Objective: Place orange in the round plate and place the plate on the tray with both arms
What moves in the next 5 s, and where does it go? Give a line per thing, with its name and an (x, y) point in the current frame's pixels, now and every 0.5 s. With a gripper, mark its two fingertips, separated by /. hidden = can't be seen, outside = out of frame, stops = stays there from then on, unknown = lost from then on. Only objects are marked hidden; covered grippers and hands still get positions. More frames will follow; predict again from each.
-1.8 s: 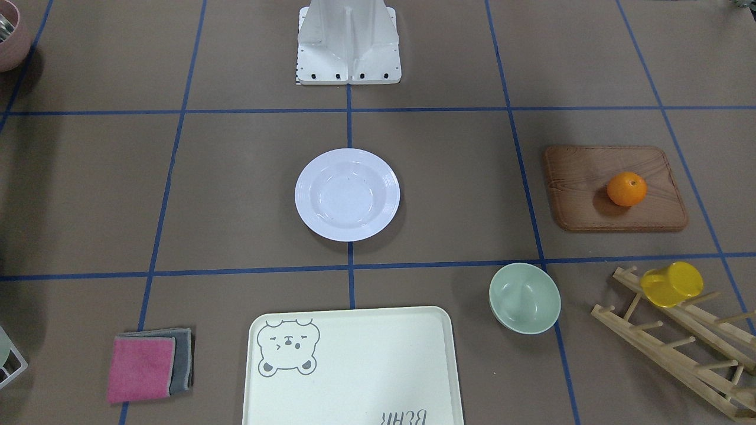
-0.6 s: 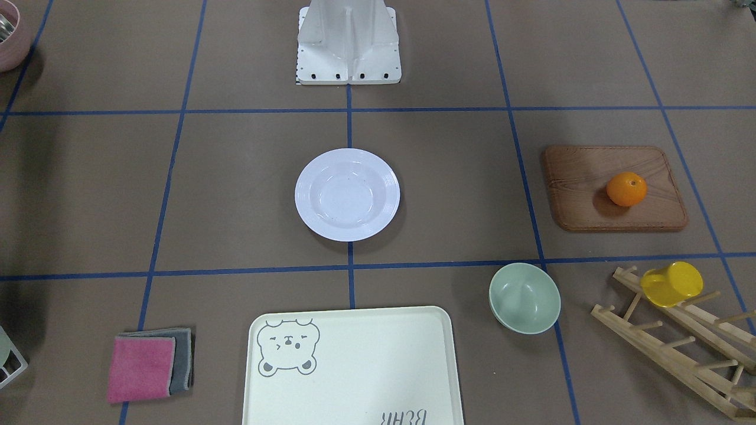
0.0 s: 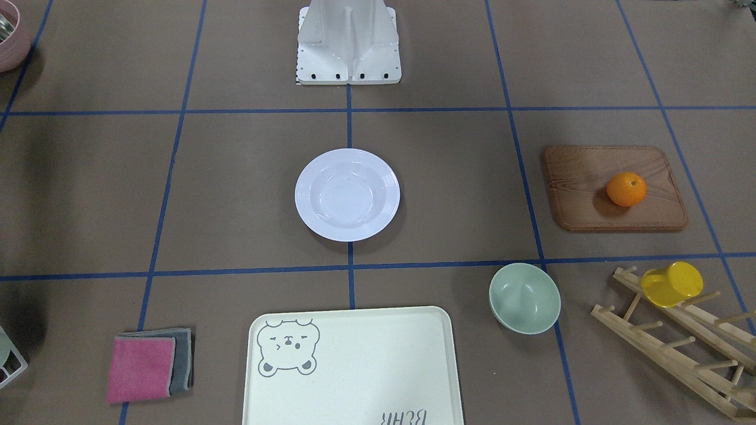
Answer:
orange: (626, 189) (626, 189) (626, 189) (626, 189) (625, 189) (623, 189) (573, 183) (501, 175) (429, 166) (368, 177) (349, 190)
robot's left gripper: outside (742, 208)/(694, 203) (679, 201)/(636, 197) (655, 191)/(615, 187) (648, 187)/(609, 182) (642, 187)/(606, 182) (628, 178)/(594, 173) (564, 169)/(528, 168) (449, 158)/(413, 161) (382, 167)/(347, 171) (361, 189)/(328, 193)
robot's right gripper: outside outside outside outside outside outside outside outside (7, 192)/outside (15, 191)/outside (17, 191)/outside

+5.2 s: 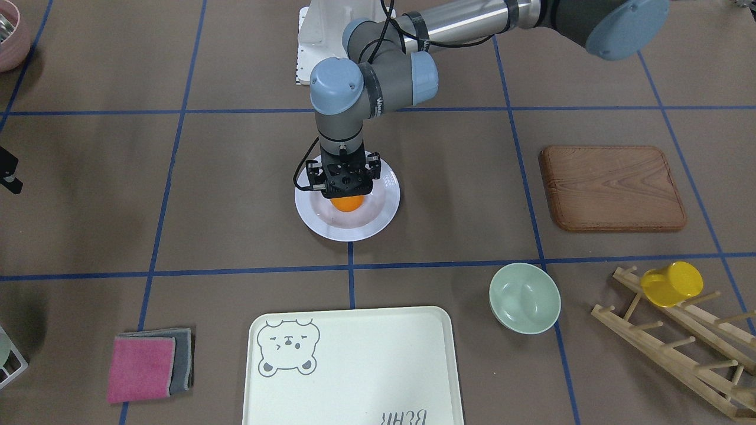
robot's left gripper: (362, 190)/(329, 194) (382, 182)/(340, 184) (559, 180)/(508, 178) outside/(746, 191) outside outside outside stops
robot's right gripper: (19, 191)/outside (41, 184)/outside (116, 164)/(75, 173) (210, 146)/(180, 150) (271, 114)/(247, 121) (293, 105)/(278, 113) (303, 120)/(292, 125) (314, 152)/(302, 155) (316, 160)/(304, 161) (321, 163)/(311, 164) (327, 172)/(319, 172)

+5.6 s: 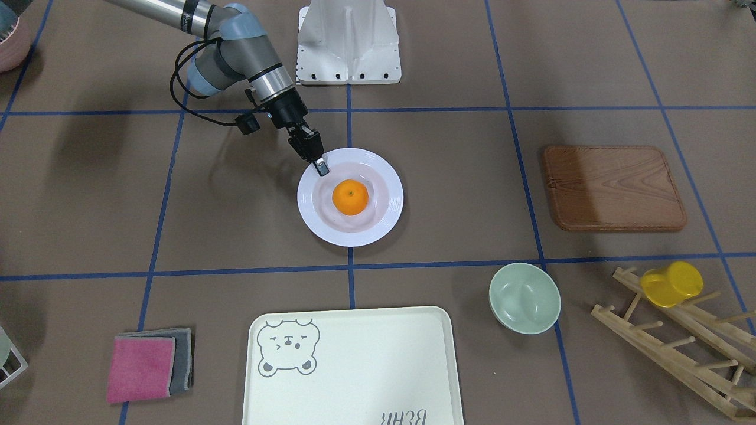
orange: (350, 197) (349, 205) (347, 214) (351, 276) (362, 361) (360, 389) (354, 392) stops
white round plate: (350, 197) (350, 203) (348, 211) (352, 271) (359, 347) (355, 371) stops
robot's right gripper: (326, 173)/(323, 173) (323, 167)/(323, 168) (320, 171)/(320, 172) (326, 234)/(325, 234) (338, 308)/(338, 308) (338, 333)/(337, 331) (335, 318)/(324, 312) (312, 295)/(271, 286) (181, 311)/(127, 312) outside outside

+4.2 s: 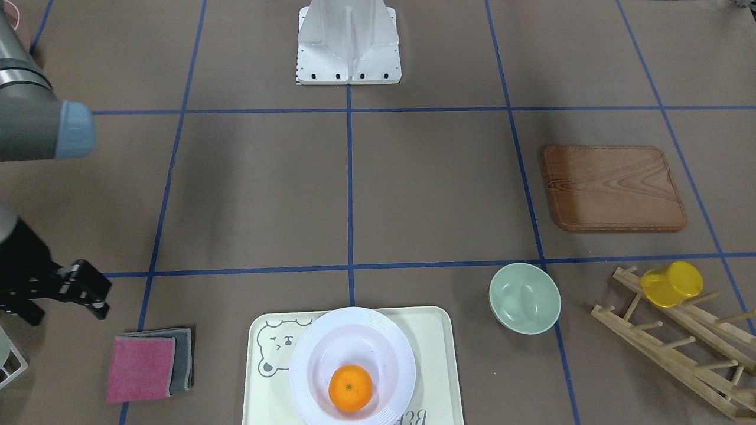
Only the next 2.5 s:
robot's right gripper: (106, 313)/(46, 320) outside outside outside stops

